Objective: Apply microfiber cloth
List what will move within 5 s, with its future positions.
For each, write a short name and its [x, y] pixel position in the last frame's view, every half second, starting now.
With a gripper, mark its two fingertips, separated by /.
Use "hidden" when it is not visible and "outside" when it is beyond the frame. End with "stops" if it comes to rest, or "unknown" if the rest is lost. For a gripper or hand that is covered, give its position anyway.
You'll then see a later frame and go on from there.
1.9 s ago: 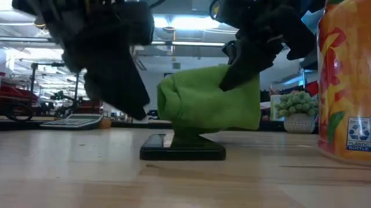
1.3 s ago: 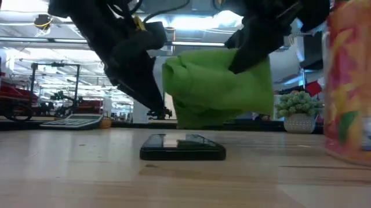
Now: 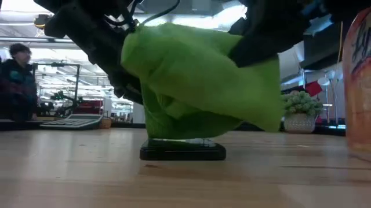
green microfiber cloth: [202, 81] [197, 80] [180, 120] [185, 111] [190, 102] [195, 92] [195, 91] [195, 101] [203, 123] [225, 130] [230, 124]
black smartphone: [182, 147] [182, 147] [185, 147] [197, 148] [209, 150] [220, 151] [220, 151] [220, 151] [220, 151] hidden [207, 149]
left gripper: [162, 115]/[169, 107] [161, 133]/[169, 124] [162, 137]/[169, 129] [162, 132]/[169, 124] [162, 127]/[169, 119] [162, 122]/[169, 114] [171, 131]/[178, 123] [178, 138]/[185, 130] stops
right gripper: [237, 65]/[233, 55] [231, 66]/[227, 57] [208, 118]/[214, 113] [210, 107]/[216, 101] [212, 95]/[217, 89] [214, 84]/[219, 76] [218, 87]/[222, 79] [223, 100]/[227, 92] [241, 120]/[244, 114] [273, 122]/[269, 114] [274, 117]/[268, 109]

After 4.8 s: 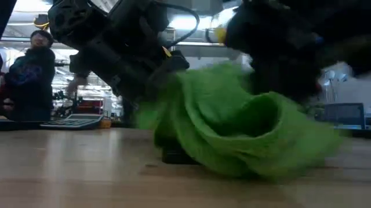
green microfiber cloth: [238, 125] [219, 123] [184, 112] [187, 114] [188, 116] [186, 118] [198, 122] [204, 123] [211, 121] [222, 112] [234, 104]
black smartphone: [207, 149] hidden [208, 150] [216, 150] [223, 150] [225, 150] [236, 150] [243, 148] [250, 146] [251, 145] [253, 144]
left gripper: [178, 139]/[185, 131] [178, 139]/[185, 131] [178, 139]/[185, 131] [178, 139]/[186, 131] [179, 139]/[186, 131] [179, 139]/[187, 131] [181, 140]/[188, 132] [182, 140]/[190, 132] [182, 140]/[190, 131] [182, 137]/[191, 129] [183, 135]/[191, 126]
right gripper: [278, 117]/[272, 109] [267, 118]/[261, 110] [204, 107]/[210, 102] [212, 110]/[217, 104] [217, 113]/[222, 107] [213, 116]/[219, 110] [220, 116]/[226, 110] [230, 118]/[235, 112] [233, 116]/[239, 109] [236, 105]/[242, 100] [239, 95]/[246, 91]

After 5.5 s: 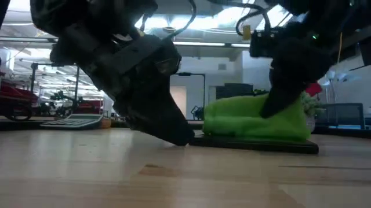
green microfiber cloth: [256, 118] [245, 116] [242, 94] [249, 114] [207, 72] [194, 69] [195, 82] [194, 89] [211, 112] [209, 125] [216, 125]
black smartphone: [253, 144] [245, 146] [235, 147] [235, 147] [191, 145] [173, 144] [175, 144] [178, 144] stops
left gripper: [183, 144]/[193, 136] [188, 141]/[201, 136] [160, 124]/[170, 114] [174, 142]/[183, 134] [167, 114]/[172, 107] [160, 120]/[170, 109] [161, 133]/[174, 120] [167, 137]/[180, 126] stops
right gripper: [263, 117]/[268, 112] [235, 116]/[242, 110] [253, 80]/[259, 74] [260, 112]/[264, 105] [224, 68]/[229, 62] [203, 60]/[209, 54] [199, 70]/[206, 65] [199, 78]/[206, 73] [229, 108]/[234, 103] [221, 122]/[227, 118] [230, 123]/[236, 118]

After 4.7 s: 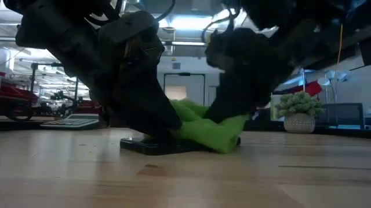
green microfiber cloth: [203, 126] [225, 124] [201, 111] [232, 125] [202, 109] [230, 124] [234, 115] [208, 124] [198, 103] [204, 79] [238, 106]
black smartphone: [179, 144] [181, 144] [181, 144] [181, 144] [181, 144] [181, 143] [159, 145] [152, 147] [195, 147] [199, 147] [200, 148]
left gripper: [166, 138]/[180, 127] [171, 138]/[183, 126] [170, 138]/[183, 127] [170, 138]/[183, 127] [170, 138]/[183, 127] [170, 138]/[183, 127] [148, 90]/[156, 73] [119, 143]/[129, 134] [150, 128]/[158, 109] [160, 135]/[172, 126] [161, 136]/[173, 127]
right gripper: [206, 122]/[213, 117] [246, 123]/[252, 118] [205, 97]/[212, 92] [257, 126]/[261, 121] [202, 91]/[209, 86] [258, 127]/[263, 121] [241, 106]/[248, 101] [216, 134]/[222, 128] [205, 94]/[212, 88] [227, 65]/[232, 57] [261, 110]/[265, 101]

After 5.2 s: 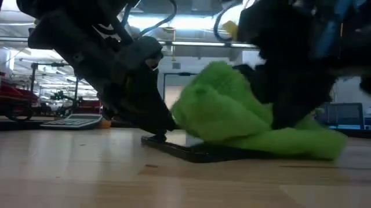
green microfiber cloth: [252, 117] [205, 116] [184, 102] [188, 94] [199, 92] [219, 104] [229, 113] [226, 117] stops
black smartphone: [201, 148] [204, 148] [207, 148] [208, 148] [213, 148] [237, 144] [253, 142] [253, 142] [253, 142] [253, 142] [248, 141]
left gripper: [162, 137]/[174, 127] [162, 137]/[174, 128] [162, 138]/[174, 128] [163, 138]/[174, 128] [163, 139]/[174, 130] [161, 141]/[173, 134] [160, 142]/[171, 136] [152, 111]/[161, 98] [118, 105]/[133, 83] [131, 132]/[149, 109] [142, 141]/[159, 122]
right gripper: [275, 128]/[278, 119] [233, 121]/[238, 114] [209, 101]/[214, 94] [209, 89]/[215, 82] [218, 85]/[224, 79] [232, 96]/[237, 90] [235, 106]/[241, 101] [236, 102]/[245, 99] [246, 75]/[239, 97] [247, 81]/[246, 113] [247, 98]/[251, 126]

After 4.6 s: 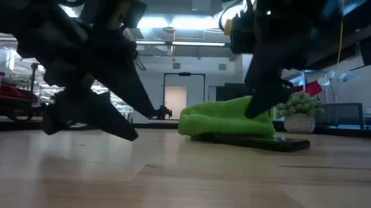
green microfiber cloth: [228, 118] [225, 118] [223, 118] [221, 119] [229, 121] [244, 124] [248, 124] stops
black smartphone: [253, 142] [247, 141] [242, 140] [240, 141] [243, 141] [243, 141] [243, 141] [243, 141] [243, 141] [240, 142] [230, 142]
left gripper: [136, 139]/[155, 116] [143, 142]/[160, 123] [154, 138]/[169, 121] [180, 116]/[195, 99] [202, 140]/[211, 133] [198, 141]/[210, 135] [174, 126]/[187, 113] [170, 138]/[182, 128] [171, 142]/[184, 133] [172, 142]/[185, 132] [169, 138]/[183, 127]
right gripper: [246, 84]/[248, 117] [247, 102]/[252, 128] [244, 102]/[250, 130] [230, 59]/[228, 102] [230, 117]/[237, 112] [248, 120]/[253, 114] [265, 126]/[269, 119] [250, 124]/[259, 136] [242, 122]/[252, 140] [233, 119]/[245, 140] [219, 116]/[235, 135]

